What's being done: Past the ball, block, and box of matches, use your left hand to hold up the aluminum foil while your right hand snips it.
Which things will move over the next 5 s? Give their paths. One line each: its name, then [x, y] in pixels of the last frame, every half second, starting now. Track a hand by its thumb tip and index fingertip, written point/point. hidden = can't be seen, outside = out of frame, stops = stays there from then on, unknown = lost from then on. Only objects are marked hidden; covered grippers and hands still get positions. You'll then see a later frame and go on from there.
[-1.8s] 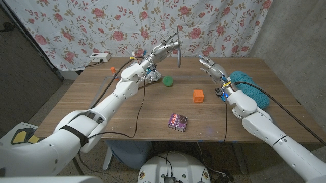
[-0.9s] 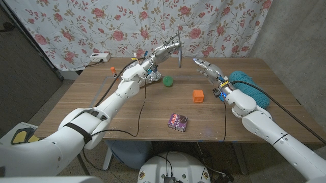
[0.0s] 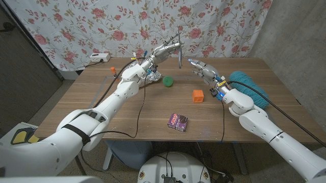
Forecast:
scissors with gray and orange handles: [180, 51] [180, 52] [181, 53] [181, 53] [182, 54] [182, 54] [183, 55] stops
left hand: [183, 44]/[179, 41] [183, 44]/[179, 42] [184, 45]/[180, 43] [184, 46]/[180, 43] [184, 47]/[181, 44] [186, 47]/[182, 44] [186, 47]/[182, 44] stops
right hand: [197, 66]/[189, 60] [195, 67]/[187, 60] [194, 67]/[185, 61] [192, 68]/[184, 62] [191, 68]/[183, 63] [190, 68]/[183, 63] [188, 68]/[183, 64] [187, 69]/[182, 64] [186, 69]/[181, 64] stops

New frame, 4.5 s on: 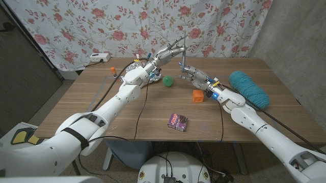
left hand: [187, 48]/[183, 45] [188, 48]/[184, 46] [189, 50]/[186, 47] [189, 50]/[187, 48] [190, 51]/[188, 49] [191, 52]/[189, 49] stops
right hand: [185, 69]/[180, 64] [185, 69]/[179, 64] [184, 69]/[178, 64] [183, 70]/[178, 65] [183, 70]/[177, 66] [183, 71]/[176, 67] [183, 72]/[175, 68] [183, 72]/[174, 69] [183, 73]/[172, 70] stops

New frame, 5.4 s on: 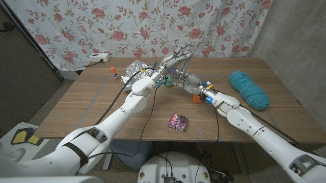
left hand: [191, 55]/[190, 51] [192, 56]/[191, 53] [192, 56]/[191, 53] [191, 56]/[190, 53] [190, 56]/[189, 52] [189, 56]/[188, 52] [187, 55]/[186, 52] [185, 56]/[184, 52] [183, 55]/[183, 50] [182, 54]/[184, 48] [178, 54]/[180, 48]

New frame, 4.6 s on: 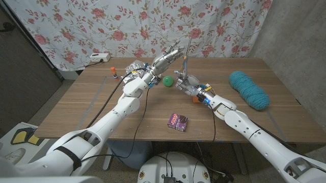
scissors with gray and orange handles: [186, 60] [188, 60] [190, 59] [192, 59] [194, 59] [194, 60] [196, 63] [199, 65] stops
left hand: [182, 53]/[184, 48] [176, 54]/[179, 48] [172, 54]/[175, 48] [169, 53]/[171, 47] [164, 54]/[166, 47] [161, 55]/[162, 48] [159, 56]/[161, 50] [159, 58]/[160, 51] [158, 58]/[160, 52] [155, 59]/[157, 52] [151, 60]/[154, 53]
right hand: [185, 71]/[175, 72] [187, 71]/[176, 71] [189, 70]/[178, 71] [191, 69]/[181, 71] [193, 68]/[182, 70] [194, 64]/[182, 70] [197, 60]/[183, 70] [199, 58]/[184, 71] [203, 56]/[184, 71] [203, 54]/[184, 72] [201, 52]/[184, 75]

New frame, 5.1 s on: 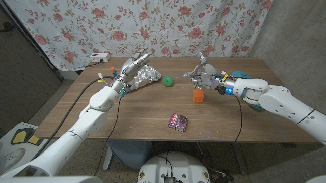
scissors with gray and orange handles: [198, 67] [196, 69] [194, 71] [193, 73] [192, 74] [192, 76] [190, 77] [189, 79] [187, 81] stops
left hand: [149, 60]/[152, 53] [143, 63]/[145, 56] [137, 65]/[139, 58] [133, 65]/[134, 60] [132, 66]/[130, 62] [133, 67]/[127, 64] [133, 69]/[123, 64] [133, 71]/[123, 64] [134, 73]/[123, 67] [135, 76]/[124, 69] [136, 78]/[125, 71]
right hand: [200, 53]/[184, 76] [197, 55]/[183, 79] [194, 58]/[182, 81] [192, 59]/[182, 84] [191, 61]/[181, 86] [189, 63]/[180, 88] [187, 65]/[180, 91] [185, 66]/[178, 94] [183, 67]/[176, 96] stops

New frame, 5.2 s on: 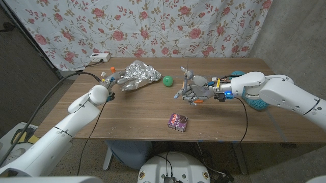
crumpled aluminum foil: [140, 76] [140, 76] [141, 76] [141, 76] [141, 76] [140, 76] [139, 75] [139, 73] [140, 70] [141, 68] [144, 66]
left hand: [136, 78]/[125, 72] [137, 80]/[126, 74] [137, 81]/[127, 76] [137, 82]/[128, 78] [137, 84]/[130, 80] [136, 85]/[130, 80] [133, 85]/[130, 79] [133, 83]/[132, 77] [133, 81]/[133, 74] [134, 78]/[136, 71] [137, 76]/[139, 70]

